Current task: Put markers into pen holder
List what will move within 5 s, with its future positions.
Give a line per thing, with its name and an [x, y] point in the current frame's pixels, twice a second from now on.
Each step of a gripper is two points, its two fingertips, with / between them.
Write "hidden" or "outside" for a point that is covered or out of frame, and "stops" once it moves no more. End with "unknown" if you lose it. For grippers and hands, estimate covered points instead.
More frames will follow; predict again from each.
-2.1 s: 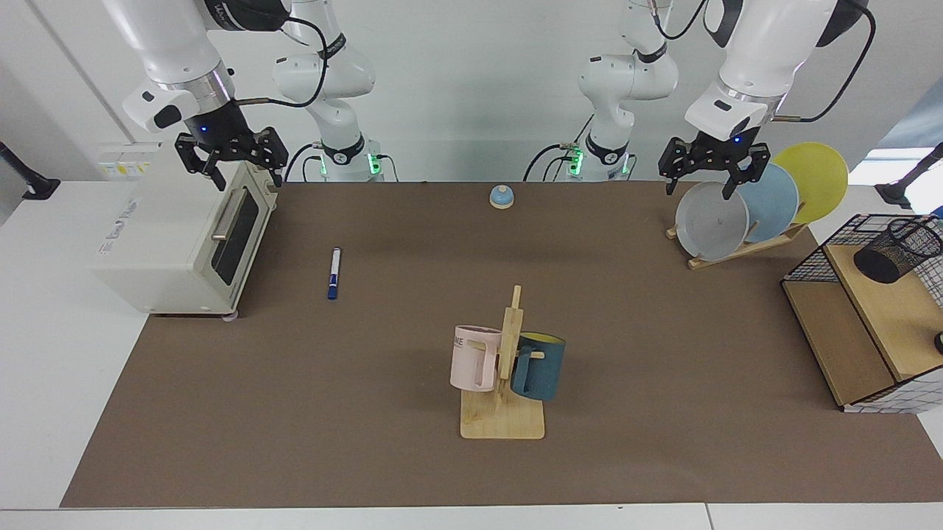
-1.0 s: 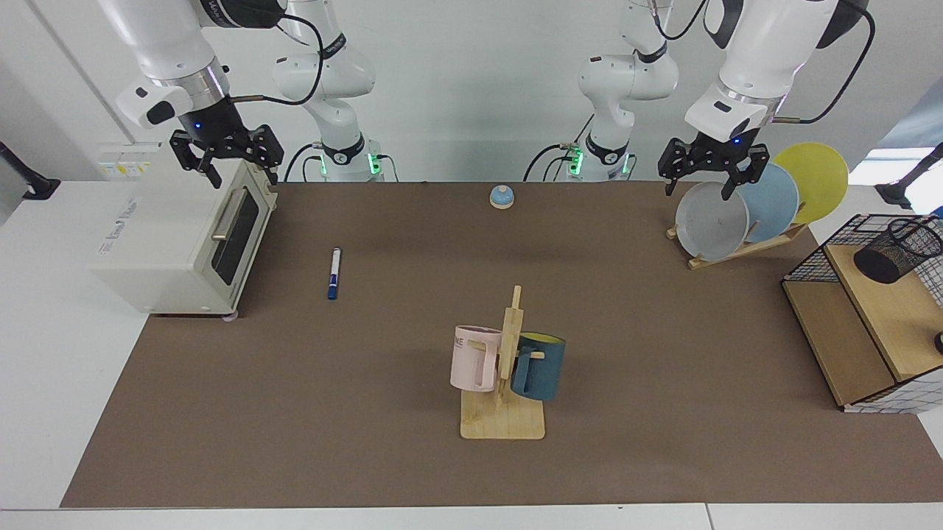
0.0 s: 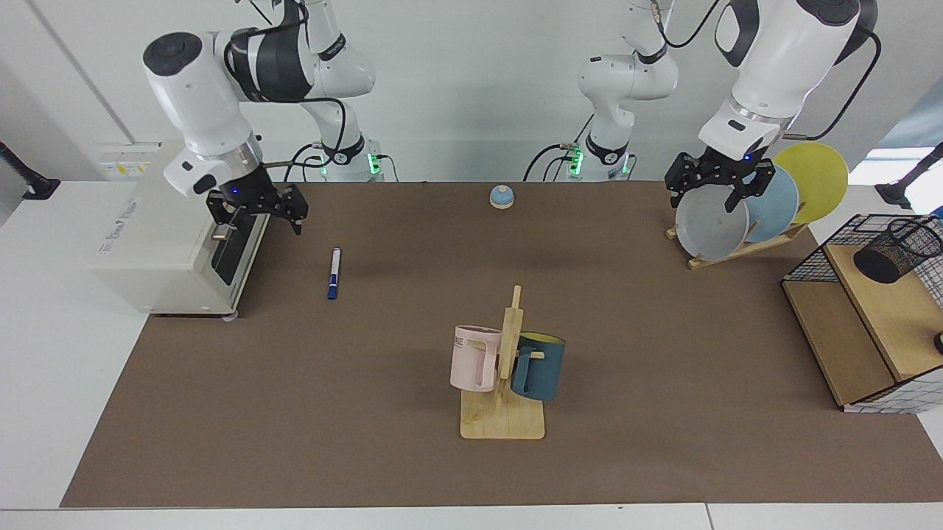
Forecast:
blue-capped white marker: [334, 274] [334, 274] [334, 274] [334, 274] [338, 270] [346, 262] [401, 252] [470, 236] [507, 221] [518, 203] [515, 199]
left gripper: [233, 236]/[299, 233] [287, 277]/[337, 273] [300, 280]/[345, 277] [316, 280]/[344, 278] [331, 275]/[340, 275] [338, 266]/[344, 272] [388, 259]/[392, 265] [454, 238]/[457, 245] [489, 223]/[492, 231] [502, 207]/[505, 215] [501, 203]/[502, 212]
right gripper: [673, 206]/[729, 211] [677, 219]/[733, 226] [676, 223]/[730, 230] [673, 225]/[726, 231] [673, 223]/[726, 233] [672, 216]/[725, 239] [667, 205]/[707, 240] [600, 174]/[635, 207] [583, 189]/[610, 224] [574, 198]/[586, 236] [552, 185]/[559, 222]

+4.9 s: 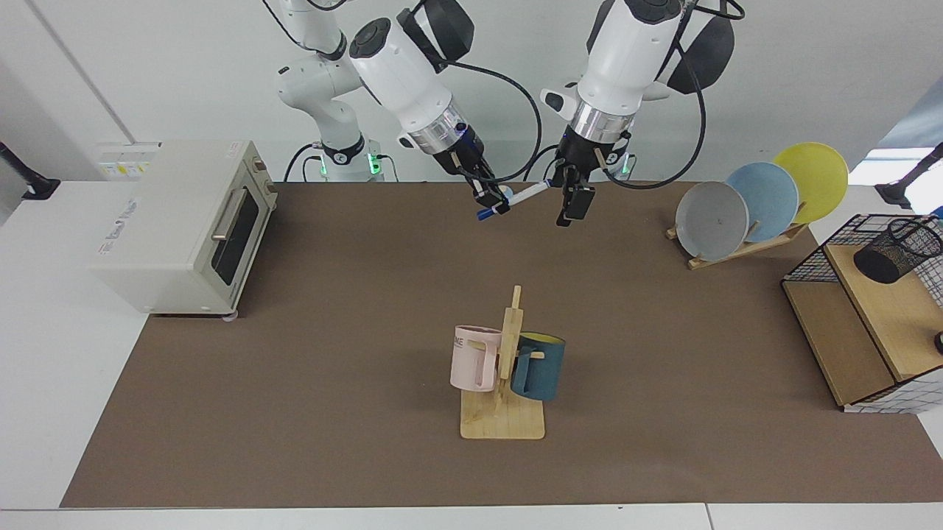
blue-capped white marker: [516, 199] [514, 199] [514, 199] [514, 198] [572, 209] [691, 220] [811, 215] [921, 205] [941, 209] [936, 199] [924, 203]
left gripper: [501, 203]/[502, 212] [500, 203]/[502, 211] [499, 203]/[502, 211] [498, 203]/[501, 212] [427, 213]/[447, 236] [334, 223]/[378, 237] [260, 215]/[318, 214] [242, 198]/[301, 195] [237, 196]/[295, 193] stops
right gripper: [554, 187]/[561, 225] [544, 178]/[549, 210] [541, 184]/[544, 196] [541, 184]/[544, 196] [597, 192]/[600, 204] [715, 200]/[720, 209] [836, 193]/[844, 199] [940, 184]/[940, 190] outside outside outside

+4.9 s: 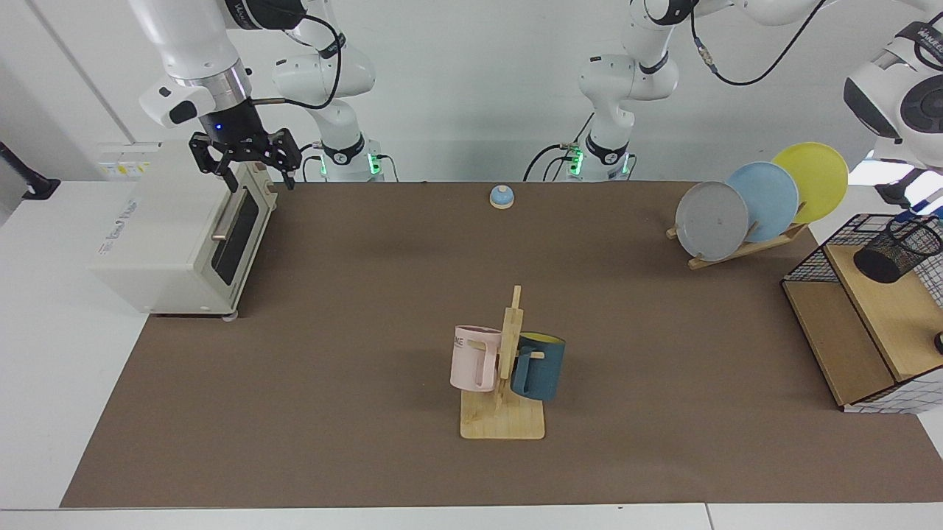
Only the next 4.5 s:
blue-capped white marker: [925, 203] [921, 200] [924, 197] [920, 202] [913, 215] [904, 232] stops
left gripper: [234, 191]/[292, 188] [234, 191]/[292, 188] [228, 191]/[287, 188] [217, 191]/[276, 188] stops
right gripper: outside outside outside outside outside outside [864, 224]/[906, 244] [747, 233]/[809, 252] [699, 213]/[756, 225] [695, 183]/[753, 185]

